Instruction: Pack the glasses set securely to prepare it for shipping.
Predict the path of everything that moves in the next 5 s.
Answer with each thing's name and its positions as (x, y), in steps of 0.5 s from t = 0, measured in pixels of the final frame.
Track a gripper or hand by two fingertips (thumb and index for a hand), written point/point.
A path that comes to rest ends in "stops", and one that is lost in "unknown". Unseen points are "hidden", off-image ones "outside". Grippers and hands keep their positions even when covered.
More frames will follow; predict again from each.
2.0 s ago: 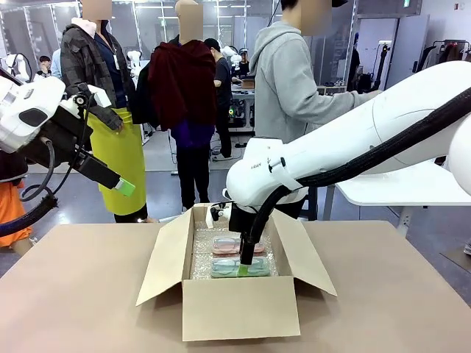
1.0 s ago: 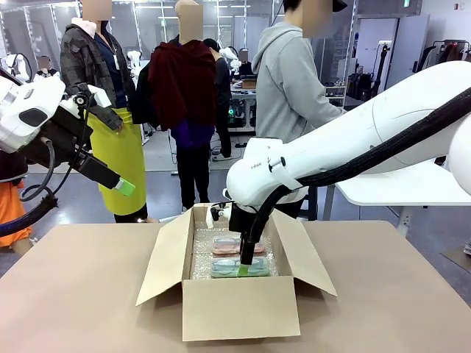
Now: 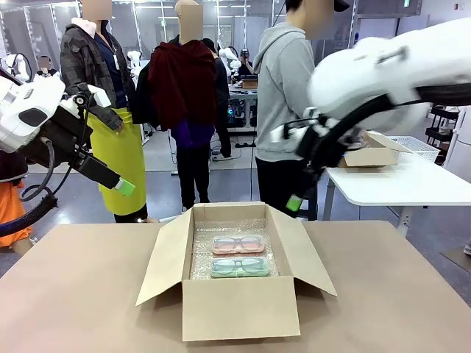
hand on the left: outside outside (349, 139)/(351, 146) (354, 136)/(357, 143) (356, 140)/(360, 147) (357, 143)/(363, 150) (358, 146)/(364, 153) (358, 146)/(364, 154) (358, 146)/(364, 154) (353, 149)/(359, 158) (348, 152)/(354, 163)
robot's left gripper: (131, 191)/(115, 178) (131, 191)/(115, 178) (132, 191)/(115, 178) (132, 191)/(115, 178) (122, 188)/(105, 182) (95, 199)/(83, 214) (122, 235)/(111, 257) (134, 241)/(125, 262) (136, 241)/(127, 263) (146, 237)/(138, 257) (150, 246)/(142, 266)
robot's right gripper: (299, 197)/(288, 209) (377, 190)/(350, 198) (416, 189)/(386, 197) stops

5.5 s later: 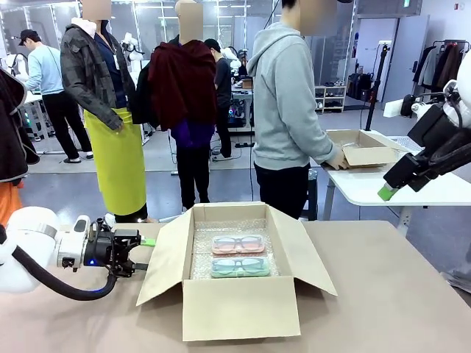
open cardboard box with glasses cases: (236, 268) (236, 268) (236, 268) (236, 268) (236, 268) (231, 268) (195, 271) (130, 270) (88, 273) (72, 278) (72, 278)
green glasses case: (240, 267) (241, 267) (242, 267) (244, 267) (244, 267) (239, 268) (207, 271) (147, 269) (106, 274) (86, 277) (86, 277)
pink glasses case: (238, 244) (239, 244) (240, 244) (241, 244) (241, 244) (237, 245) (209, 248) (155, 246) (119, 250) (102, 253) (102, 253)
robot's left gripper: (156, 246)/(150, 267) (160, 255)/(159, 260) (152, 248)/(152, 253) (150, 245)/(150, 246) (150, 246)/(150, 246) (149, 245)/(149, 245) (114, 245)/(114, 245) (51, 239)/(51, 239) (1, 238)/(1, 238) outside outside

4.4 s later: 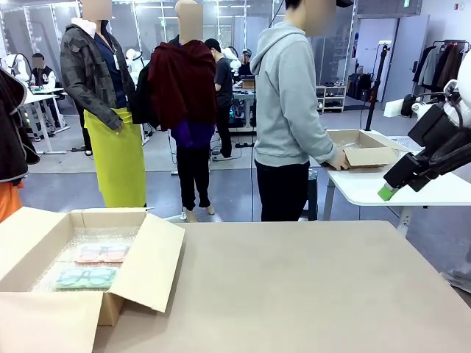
open cardboard box with bubble wrap only: (359, 149) (359, 148) (356, 139) (345, 140) (311, 151) (293, 144) (304, 152) (308, 191) (281, 219) (245, 252) (231, 263)
hand on the left: (344, 154)/(350, 167) (344, 154)/(350, 166) (337, 149)/(342, 163) (312, 146)/(309, 164) (262, 142)/(264, 165) (239, 136)/(242, 161) (247, 134)/(245, 159) (251, 160)/(245, 176) (229, 152)/(220, 168) (200, 186)/(191, 194) (192, 203)/(182, 208)
hand on the right: outside outside (331, 118)/(324, 123) (333, 115)/(325, 121) (332, 119)/(326, 124) (346, 121)/(356, 128) (359, 128)/(371, 147) (351, 159)/(365, 170) (307, 175)/(318, 180) (273, 197)/(283, 200) (268, 209)/(278, 209)
robot's left gripper: outside outside outside outside outside outside (33, 172)/(35, 158) (26, 189)/(23, 175) stops

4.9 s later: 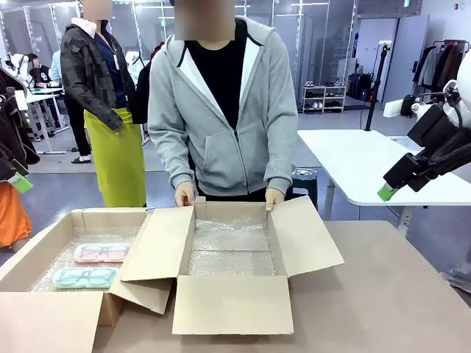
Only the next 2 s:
hand on the left: (192, 203)/(182, 208) (191, 204)/(183, 209) (197, 204)/(189, 211) (243, 197)/(236, 204) (289, 191)/(282, 197)
hand on the right: (268, 210)/(278, 208) (269, 208)/(279, 210) (292, 204)/(287, 214) outside outside

